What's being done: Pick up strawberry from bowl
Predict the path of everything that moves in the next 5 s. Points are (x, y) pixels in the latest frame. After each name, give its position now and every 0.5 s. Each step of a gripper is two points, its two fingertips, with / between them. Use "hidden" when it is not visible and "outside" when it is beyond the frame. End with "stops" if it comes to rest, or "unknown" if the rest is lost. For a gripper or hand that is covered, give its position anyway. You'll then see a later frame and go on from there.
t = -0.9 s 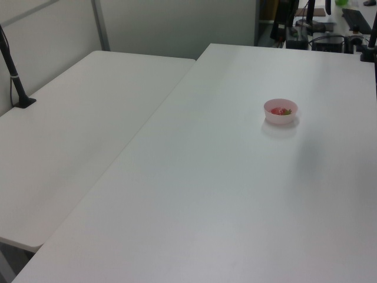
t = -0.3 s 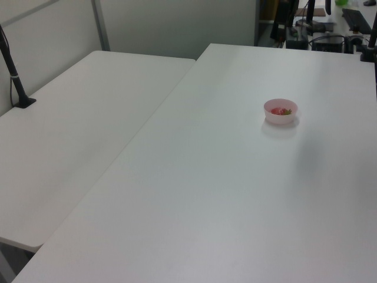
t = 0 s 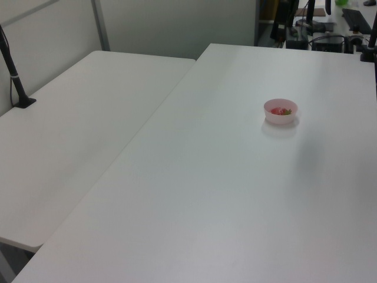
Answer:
red strawberry: (280, 113) (280, 113) (280, 113) (280, 113) (280, 113) (280, 113) (280, 113) (280, 113) (280, 113) (279, 108) (290, 94)
gripper: (288, 28)/(281, 37) (288, 28)/(281, 37) (289, 28)/(285, 37) (290, 45)/(288, 56) (289, 71)/(284, 83) (293, 90)/(279, 101) (288, 104)/(273, 114) (287, 108)/(274, 118) (284, 115)/(277, 120) (282, 110)/(276, 115) (288, 101)/(283, 106)

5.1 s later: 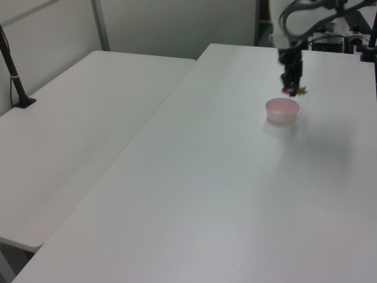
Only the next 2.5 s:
red strawberry: (293, 90) (311, 77) (308, 93) (314, 96) stops
gripper: (296, 94)/(292, 99) (315, 78)/(314, 82) (311, 90)/(310, 96) (311, 78)/(308, 89) (305, 45)/(301, 52) (305, 26)/(295, 32)

